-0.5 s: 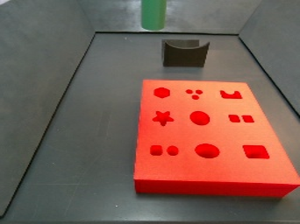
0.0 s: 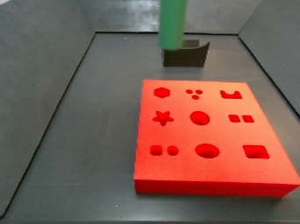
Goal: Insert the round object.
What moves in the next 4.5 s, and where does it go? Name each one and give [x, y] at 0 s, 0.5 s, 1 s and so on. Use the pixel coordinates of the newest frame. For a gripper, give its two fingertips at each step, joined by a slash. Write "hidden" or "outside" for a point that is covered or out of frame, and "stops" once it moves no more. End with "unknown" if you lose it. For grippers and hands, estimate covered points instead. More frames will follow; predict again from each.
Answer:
green cylinder peg: [173, 19] [194, 35] [215, 51] [229, 69] [233, 82] [221, 88] [216, 90] [208, 94] [202, 101] [200, 115]
robot gripper: outside outside outside [217, 66]/[247, 63] [220, 79]/[249, 77] [209, 84]/[236, 87] [204, 85]/[230, 89] [196, 89]/[221, 94] [190, 97]/[214, 102] [189, 111]/[210, 116]

